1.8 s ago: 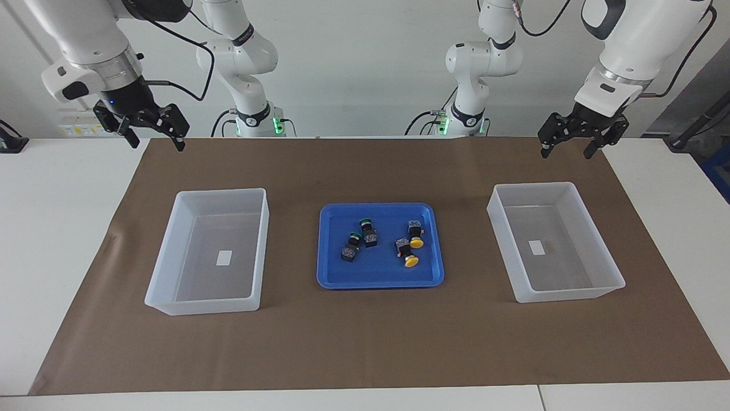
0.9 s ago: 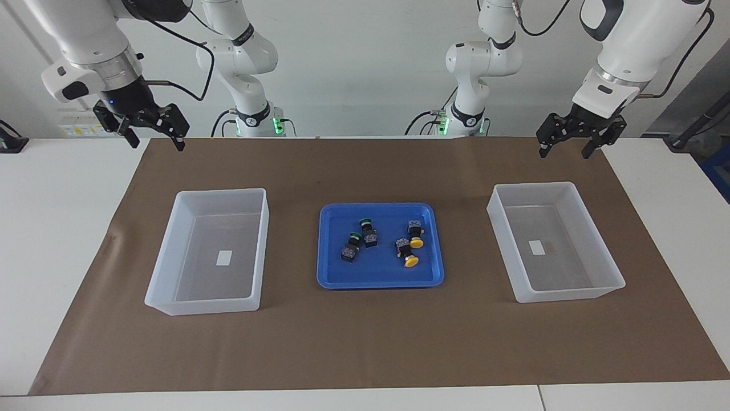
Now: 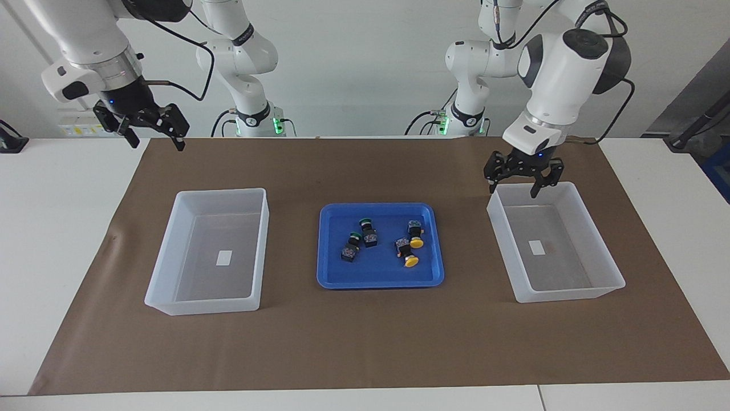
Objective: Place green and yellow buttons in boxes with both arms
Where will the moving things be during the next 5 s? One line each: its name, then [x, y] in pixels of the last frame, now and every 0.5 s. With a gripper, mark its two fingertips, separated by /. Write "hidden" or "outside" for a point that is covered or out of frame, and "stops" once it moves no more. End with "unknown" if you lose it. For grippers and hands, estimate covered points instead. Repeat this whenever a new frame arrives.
yellow push button: [415, 234] [415, 234] [415, 234] [415, 234] [432, 233] [506, 229] [553, 231] [560, 244] [557, 261] [553, 273] [552, 277]
green push button: [350, 248] [350, 248] [350, 248] [350, 248] [350, 248] [350, 248] [350, 248] [349, 248] [341, 246] [301, 249] [230, 255]
robot's left gripper: [493, 191]/[531, 195] [431, 216]/[464, 221] [402, 224]/[432, 230] [402, 231]/[422, 235] [424, 230]/[438, 231] [493, 226]/[508, 225] [541, 227]/[556, 227] [546, 241]/[560, 241] [539, 259]/[553, 258] [544, 273]/[558, 272] [546, 270]/[579, 268]
robot's right gripper: [137, 144]/[180, 147] [137, 144]/[179, 147] [158, 162]/[200, 163] [233, 208]/[270, 210] [312, 232]/[345, 236] [335, 241]/[365, 247] [336, 244]/[365, 249] [339, 246]/[363, 250] [342, 251]/[356, 253] [310, 243]/[325, 246] [217, 257]/[234, 258]

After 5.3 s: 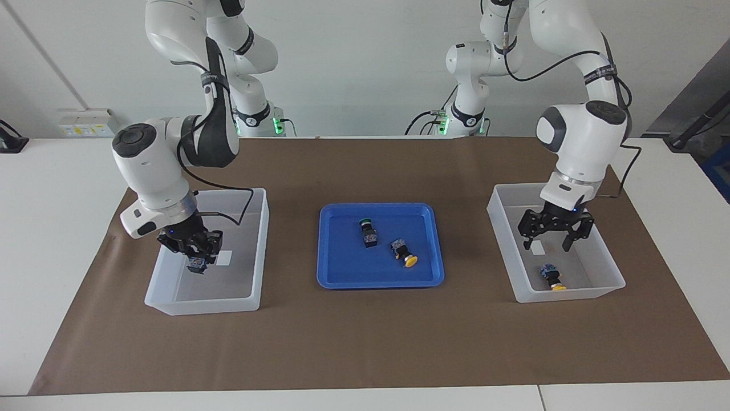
yellow push button: [404, 252] [404, 252] [404, 252] [404, 252] [419, 250] [472, 242] [531, 234] [569, 233] [563, 238] [549, 246] [543, 249]
green push button: [198, 259] [203, 270] stops
green push button: [368, 233] [368, 233] [368, 233] [368, 233] [368, 233] [368, 233] [368, 233] [368, 233] [367, 232] [352, 223] [265, 229]
robot's left gripper: [531, 248]/[567, 250] [435, 235]/[468, 234] [388, 243]/[417, 240] [386, 252]/[411, 249] [397, 253]/[410, 251] [457, 238]/[471, 236] [527, 228]/[543, 227] [554, 227]/[570, 228] [550, 233]/[565, 235] [538, 243]/[552, 245] [531, 245]/[547, 248]
robot's right gripper: [196, 260]/[212, 260] [199, 271]/[214, 272] [195, 273]/[211, 274] [186, 269]/[220, 270] [195, 246]/[232, 245] [274, 235]/[310, 231] [339, 239]/[371, 232] [355, 243]/[384, 235] [364, 243]/[377, 239] [346, 230]/[360, 228] [249, 238]/[265, 237]

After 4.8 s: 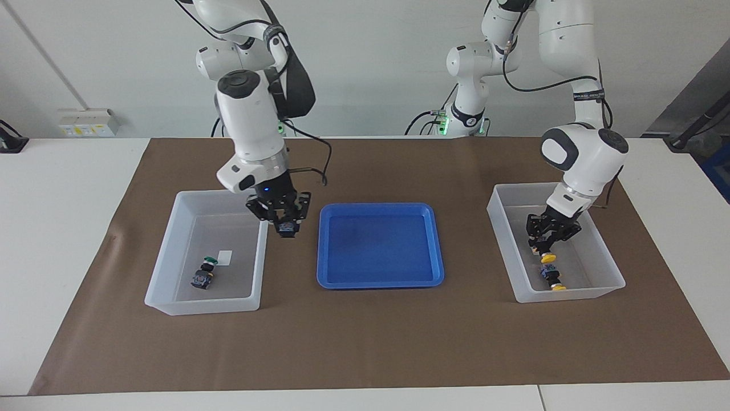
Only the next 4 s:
green push button: [286, 225] [223, 238] [221, 244] [228, 247] stops
robot's left gripper: [533, 246]/[547, 248] [529, 244]/[559, 248] [541, 239]/[574, 245] [529, 231]/[564, 237] [523, 203]/[561, 209] [538, 168]/[577, 174] [544, 159]/[585, 165] [541, 150]/[580, 156] [544, 151]/[583, 156]
robot's right gripper: [282, 230]/[298, 229] [210, 245]/[226, 245] [214, 252]/[229, 251] [209, 250]/[236, 248] [216, 243]/[250, 244] [204, 214]/[241, 215] [169, 167]/[210, 168] [138, 146]/[180, 146] [143, 146]/[186, 146]

